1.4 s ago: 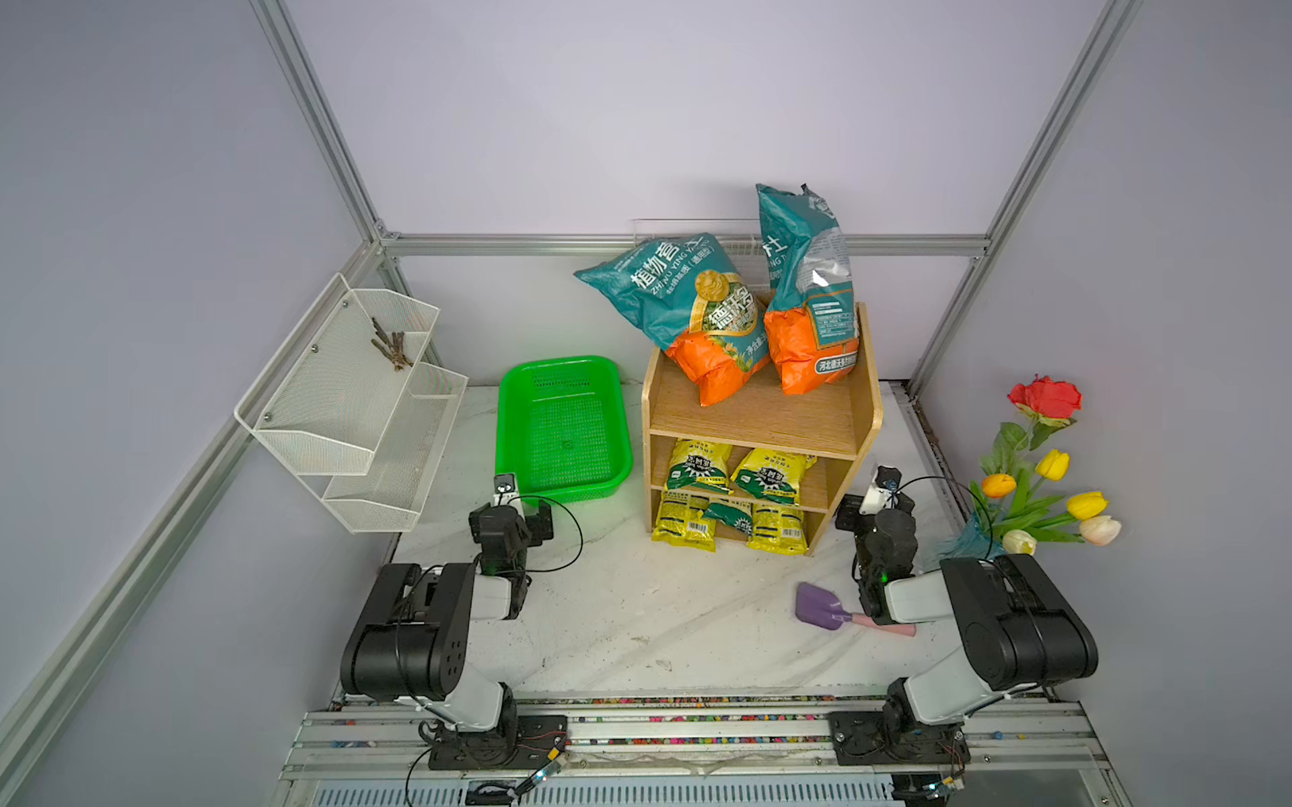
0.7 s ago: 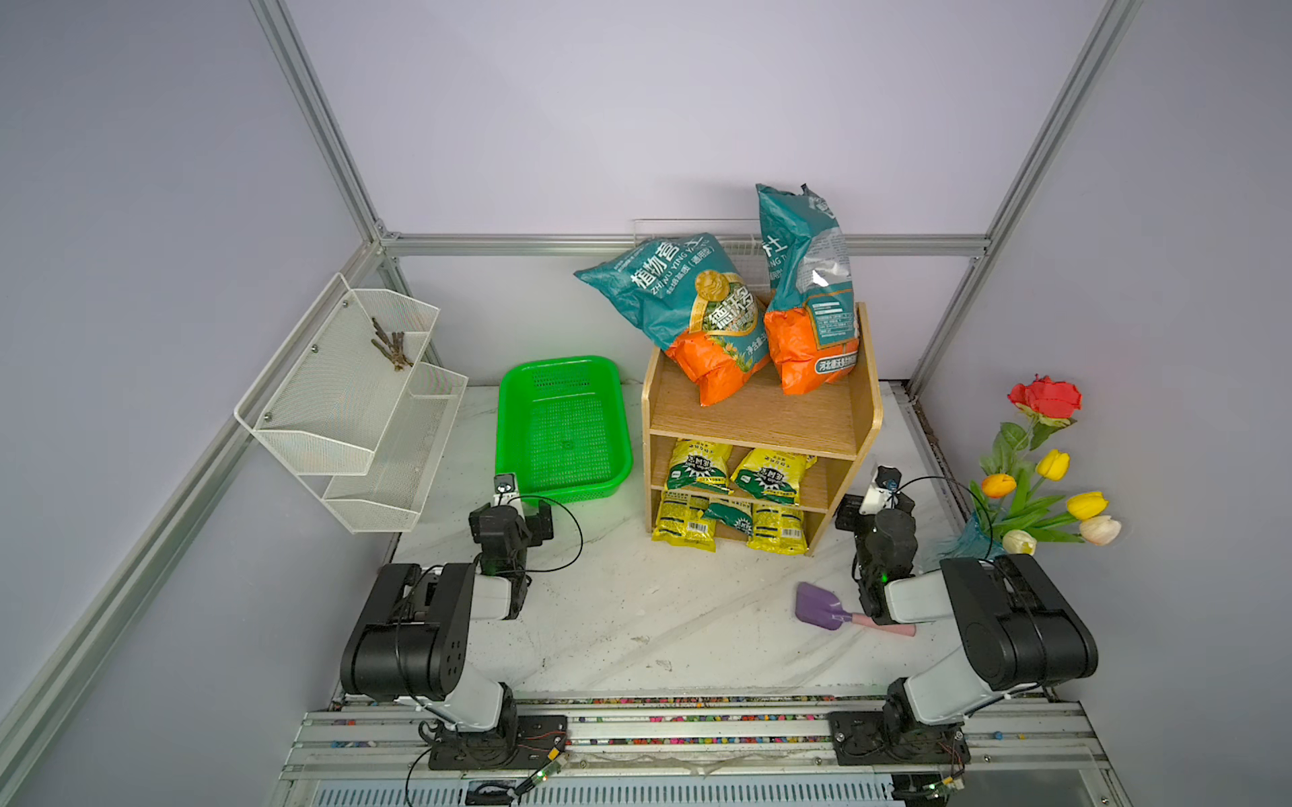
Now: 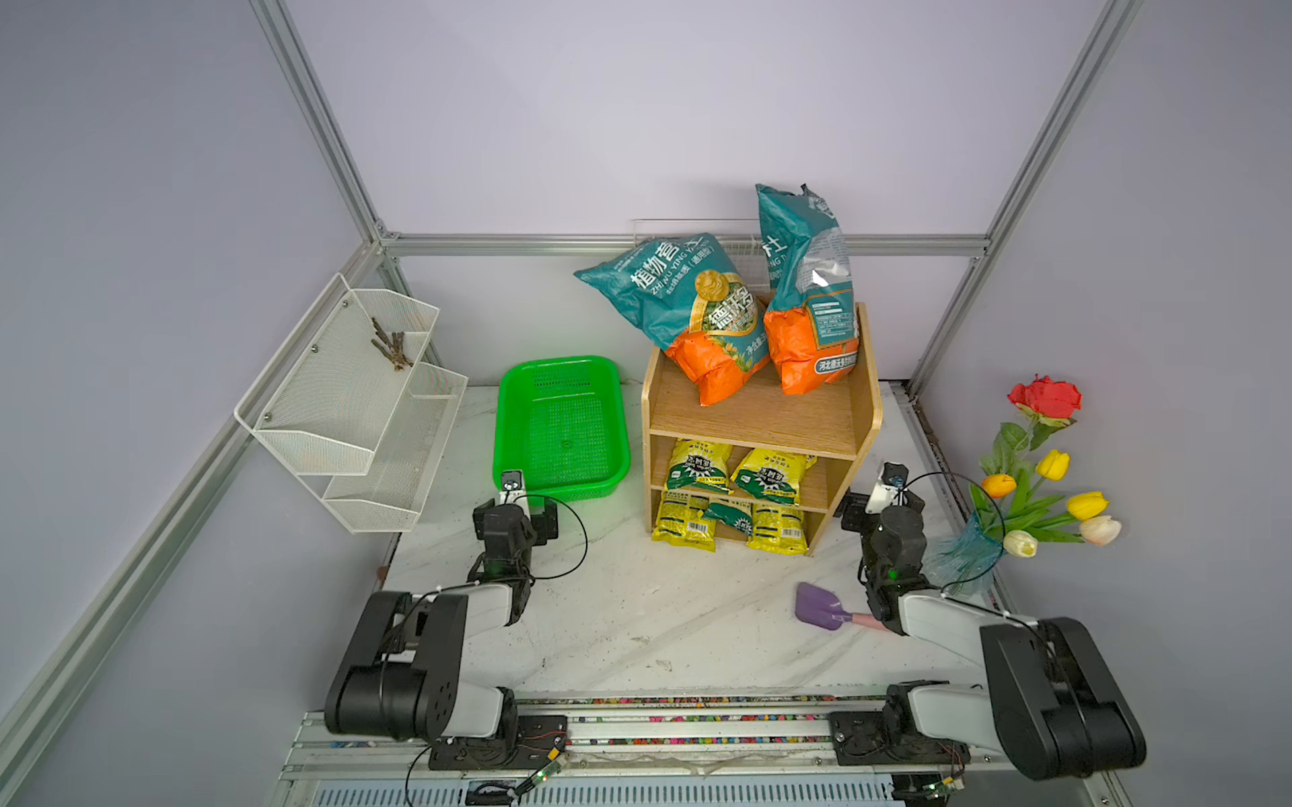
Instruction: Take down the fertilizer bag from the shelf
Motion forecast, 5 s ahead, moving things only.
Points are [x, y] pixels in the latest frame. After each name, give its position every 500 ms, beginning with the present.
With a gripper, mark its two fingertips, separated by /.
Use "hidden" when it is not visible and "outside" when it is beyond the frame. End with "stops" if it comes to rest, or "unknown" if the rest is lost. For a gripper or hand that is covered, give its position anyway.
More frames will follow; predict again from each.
green plastic basket: [563, 428] [563, 429] [563, 429] [563, 431] [574, 432] [561, 468] [569, 490] [564, 510] stops
robot's left gripper: [496, 501]/[546, 498] [473, 516]/[525, 495] [457, 491]/[501, 462] [492, 472]/[516, 461] [518, 466]/[526, 464] [512, 522]/[519, 518] [505, 544]/[514, 541] [496, 546]/[549, 535] [462, 516]/[522, 501] [579, 466]/[625, 457] [637, 475]/[680, 469]
robot's right gripper: [841, 477]/[894, 484] [861, 467]/[917, 480] [873, 430]/[935, 450] [872, 431]/[935, 450] [870, 430]/[933, 449] [862, 356]/[930, 365] [772, 338]/[834, 333] [781, 357]/[843, 353] [840, 368]/[910, 373] [855, 395]/[879, 399] [861, 396]/[871, 397]

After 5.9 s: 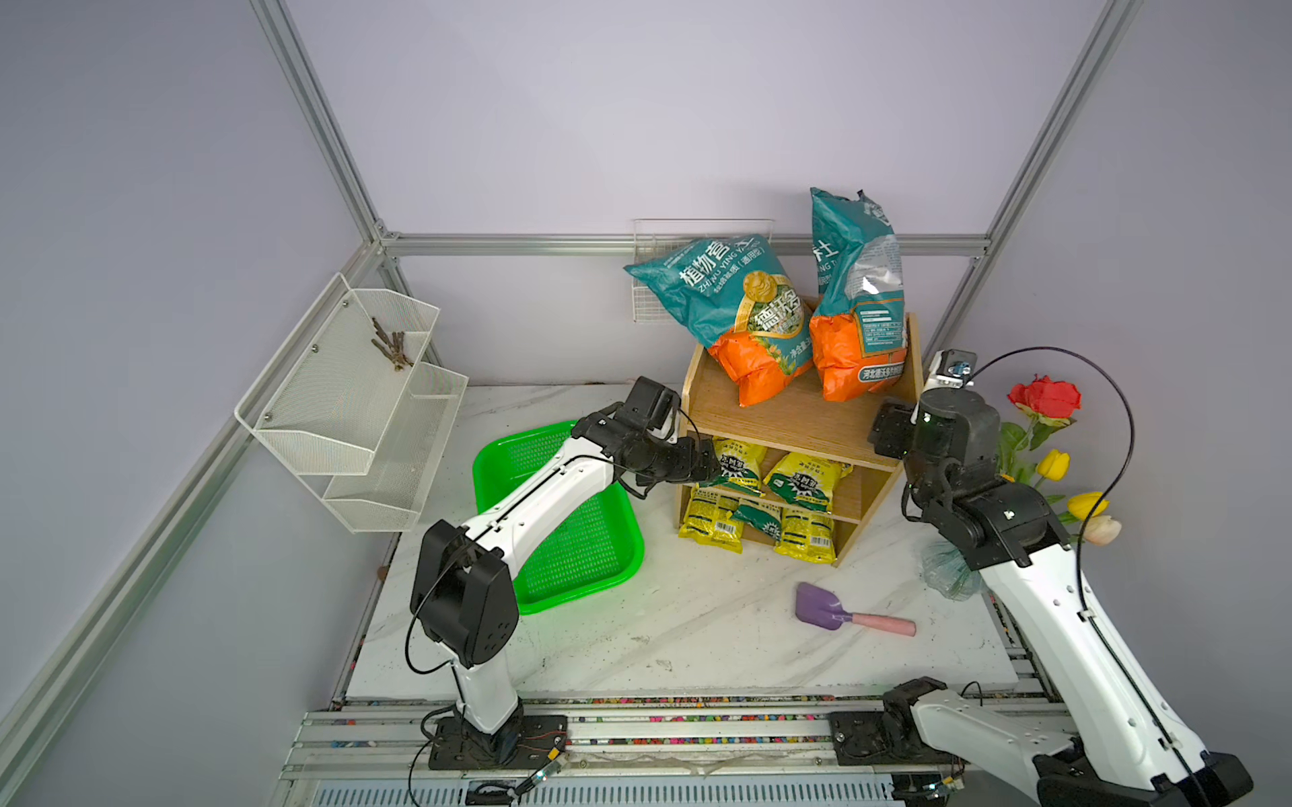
large teal, silver and orange bag: [858, 295] [840, 307] [831, 308] [829, 307] [831, 302] [821, 297] [803, 295] [774, 296] stops
large teal and orange bag with gold logo: [735, 311] [719, 315] [714, 315] stops
wooden shelf: [795, 430] [773, 434] stops
small yellow and green bag: [805, 480] [781, 492] [770, 497] stops
small yellow and green bag: [735, 466] [713, 470] [703, 470] stops
robot's left gripper: [674, 472]/[720, 468] [619, 442]/[664, 438] [567, 415]/[612, 402] [558, 423]/[605, 410] [547, 429]/[590, 409] [558, 423]/[599, 409] [614, 391]/[638, 376] [691, 349]/[721, 337] [734, 346]/[767, 333] [735, 320]/[777, 317] [761, 308]/[781, 305]
robot's right gripper: [888, 400]/[939, 410] [884, 320]/[953, 326] [788, 328]/[855, 324] [758, 358]/[829, 350] [784, 358]/[851, 358] [830, 349]/[837, 349] [816, 344]/[825, 343] [769, 380]/[779, 377] [763, 383]/[773, 382] stops

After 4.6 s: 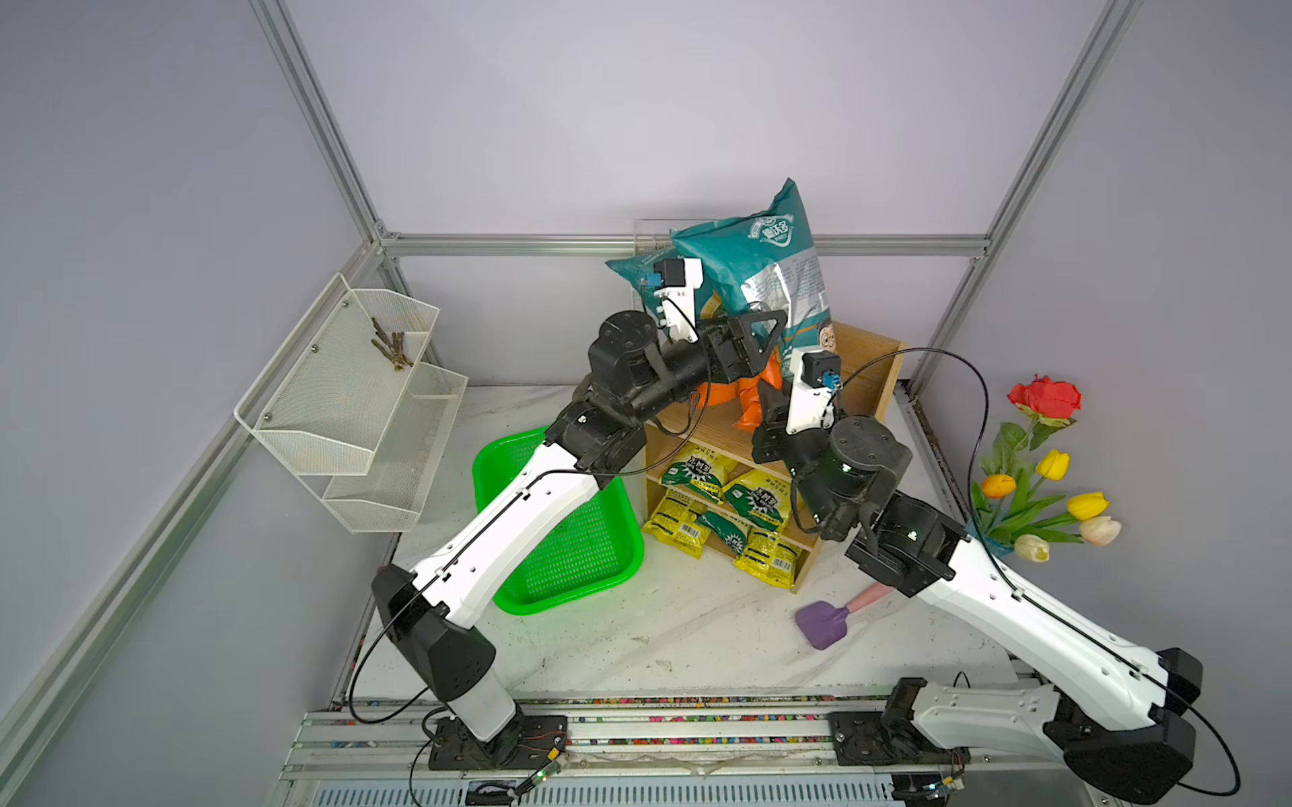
large teal, silver and orange bag: [767, 295] [772, 302] [746, 299] [590, 261] [506, 269] [528, 346] [551, 424] [547, 438] stops
robot's left gripper: [740, 320]/[785, 316] [769, 307]/[773, 306] [758, 303]/[763, 303] [530, 211]/[537, 211] [498, 327]/[504, 327] [537, 374]/[540, 374] [548, 416]/[551, 417] [518, 417]/[554, 427] [464, 355]/[522, 360] [540, 378]/[590, 364] [551, 410]/[596, 390]
robot's right gripper: [751, 387]/[760, 385] [753, 385]/[763, 383] [726, 434]/[785, 400] [707, 441]/[767, 406] [690, 450]/[748, 413] [680, 458]/[736, 421] [679, 461]/[733, 423] [679, 461]/[733, 423] [668, 447]/[723, 410] [690, 347]/[755, 323] [688, 345]/[748, 323]

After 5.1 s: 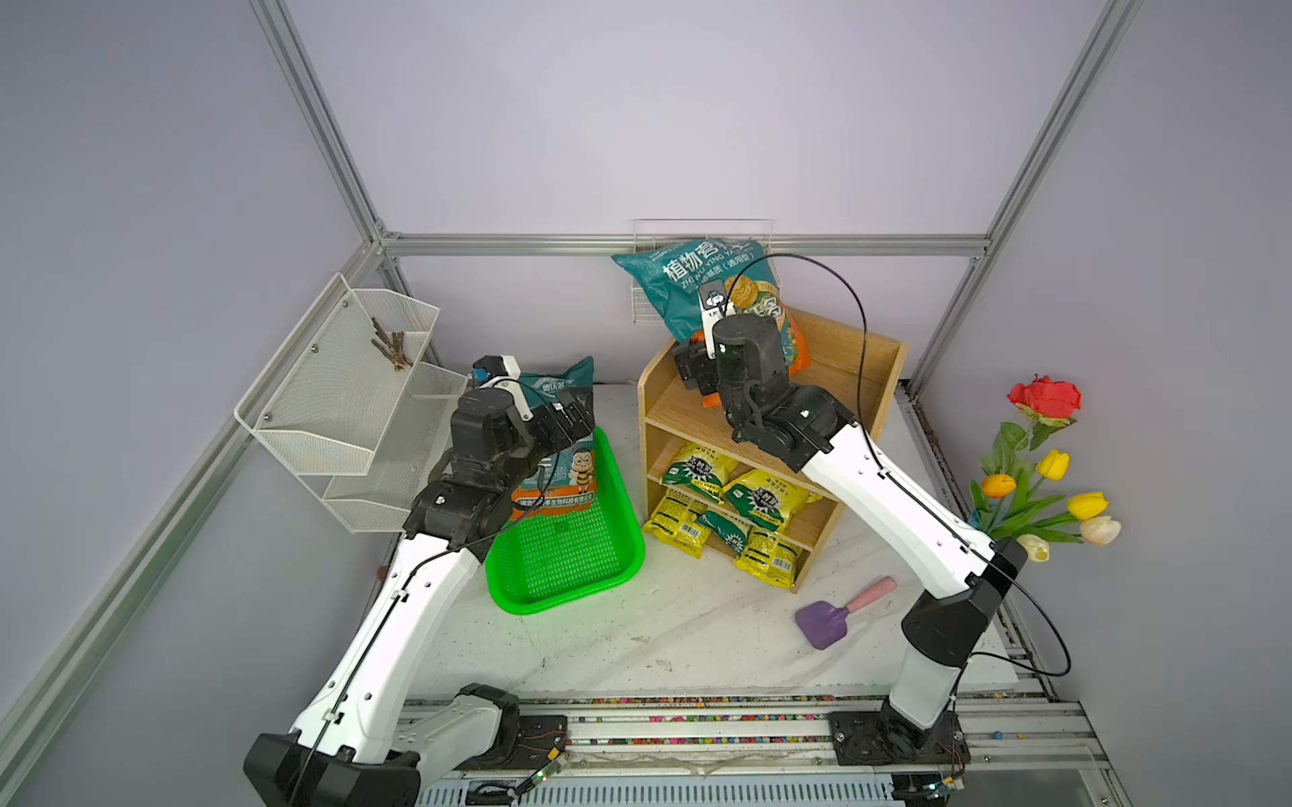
large teal and orange bag with gold logo: [723, 315] [721, 329] [720, 344] [721, 350] [714, 339] [659, 310] [566, 291] [527, 358] [557, 436] [556, 456] [555, 476]
robot's left gripper: [544, 413]/[589, 391] [571, 432]/[609, 405] [634, 397]/[670, 379] [703, 382]/[735, 361] [726, 361]/[731, 357] [700, 332]/[703, 332] [526, 321]/[532, 322] [534, 387]/[539, 388] [528, 449]/[531, 449] [508, 481]/[535, 480] [453, 494]/[505, 475]
robot's right gripper: [692, 345]/[752, 325] [741, 337]/[744, 337] [757, 364]/[761, 363] [740, 384]/[744, 383] [746, 380]/[755, 378] [744, 404]/[799, 384] [738, 409]/[795, 388] [736, 415]/[792, 394] [733, 426]/[787, 407] [721, 439]/[772, 416] [715, 469]/[762, 439]

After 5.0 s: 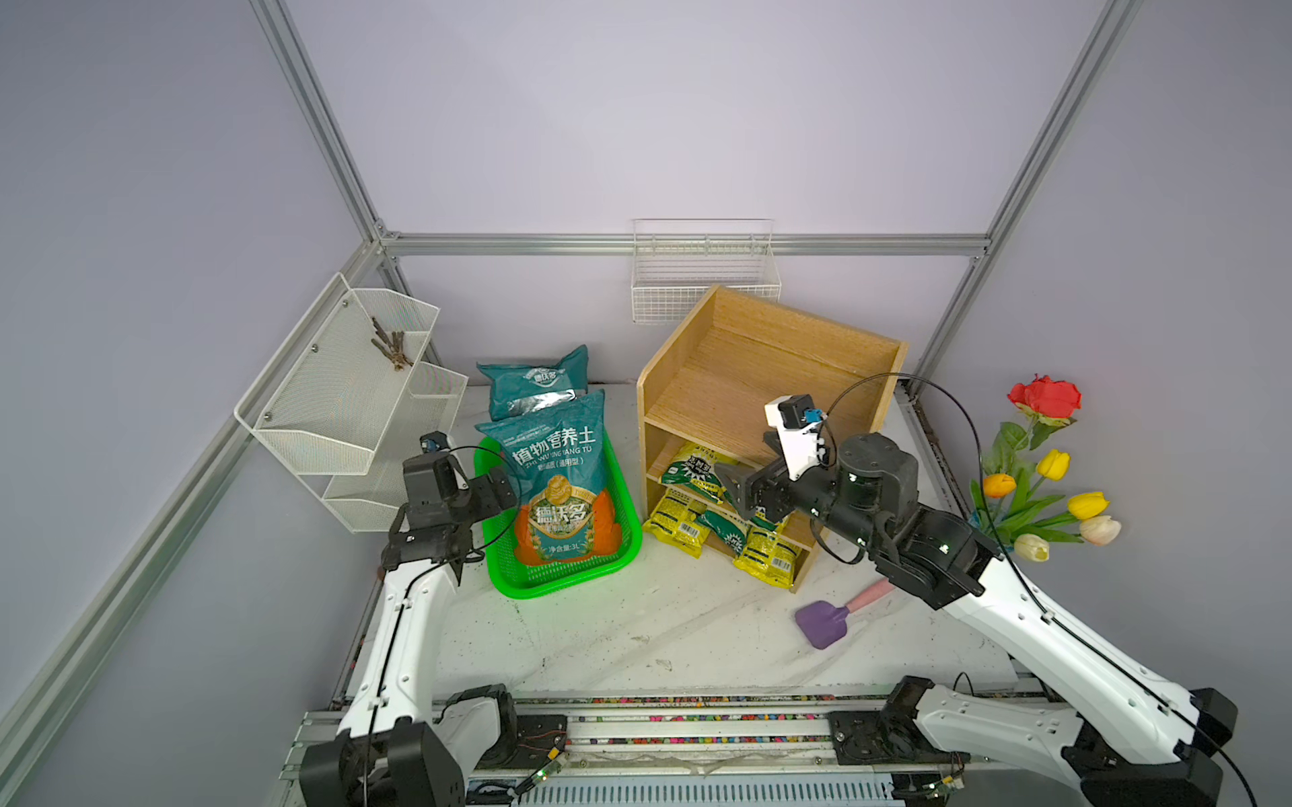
small yellow and green bag: [765, 498] hidden [765, 498] hidden hidden hidden [763, 498] [750, 496] [737, 495] [710, 498] [682, 503]
robot's left gripper: [453, 494]/[505, 475] [520, 496]/[565, 475] [551, 487]/[592, 467] [562, 469]/[597, 448] [571, 463]/[602, 443] [573, 467]/[603, 446] [576, 465]/[605, 444] [577, 463]/[605, 443] [594, 469]/[620, 450] [627, 476]/[643, 492] [646, 485]/[659, 508]
robot's right gripper: [715, 469]/[762, 439] [694, 528]/[734, 494] [722, 523]/[758, 493] [745, 510]/[749, 506] [739, 503]/[741, 502] [715, 517]/[735, 503] [718, 520]/[755, 489] [738, 504]/[738, 503] [749, 482]/[751, 481] [689, 512]/[690, 510] [672, 509]/[673, 507]

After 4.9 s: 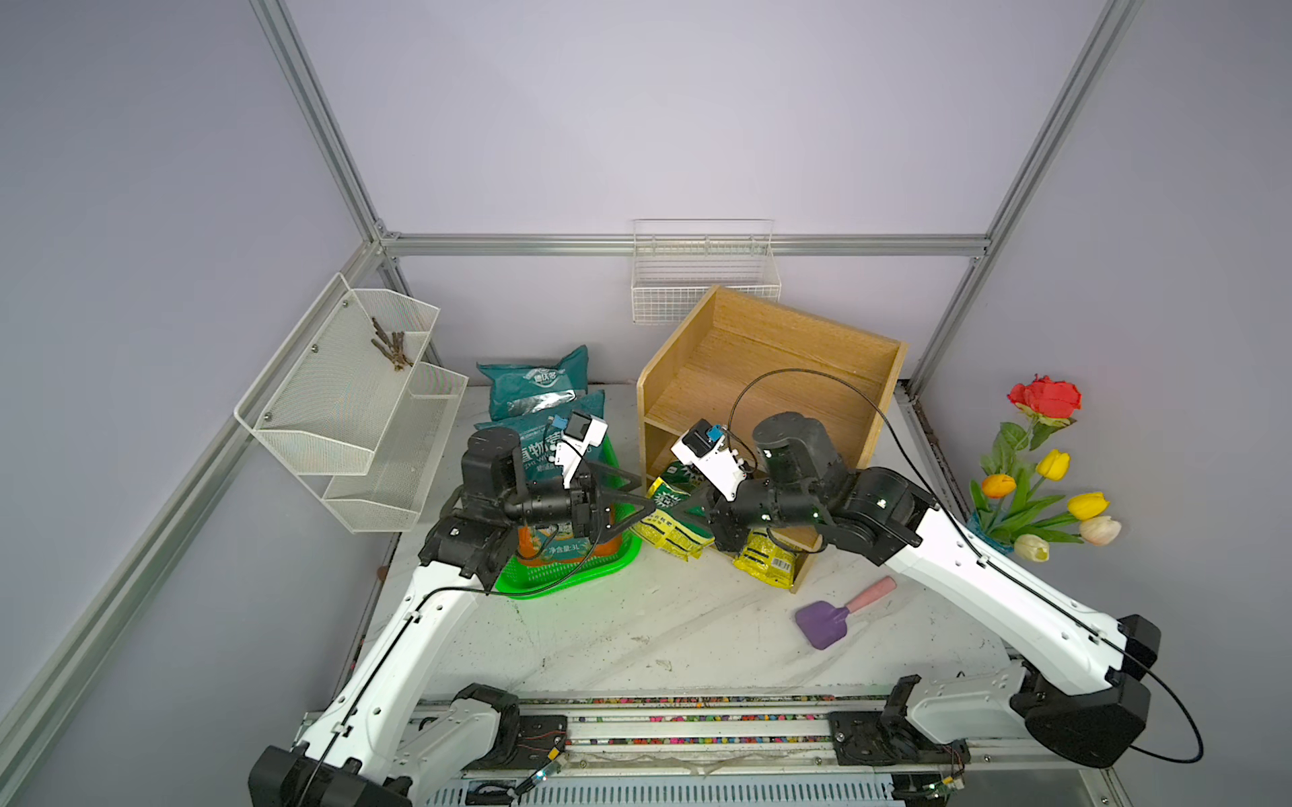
small yellow and green bag: [684, 502] [673, 505] [662, 508] [610, 514] hidden hidden hidden [513, 549] stops
robot's left gripper: [641, 483]/[654, 507] [674, 504]/[679, 514] [676, 511]/[676, 512] [614, 505]/[615, 505] [490, 511]/[491, 511] [486, 509]/[487, 509] [469, 538]/[517, 507] [487, 510]/[533, 482] [499, 510]/[542, 483] [493, 501]/[537, 474] [534, 479]/[570, 454]
robot's right gripper: [673, 511]/[674, 509] [672, 503]/[673, 502] [674, 503]/[685, 487] [683, 499]/[723, 460] [682, 501]/[724, 464] [683, 516]/[724, 479] [686, 517]/[728, 480] [679, 523]/[717, 484] [683, 498]/[722, 462] [688, 493]/[696, 486] [713, 492]/[717, 489]

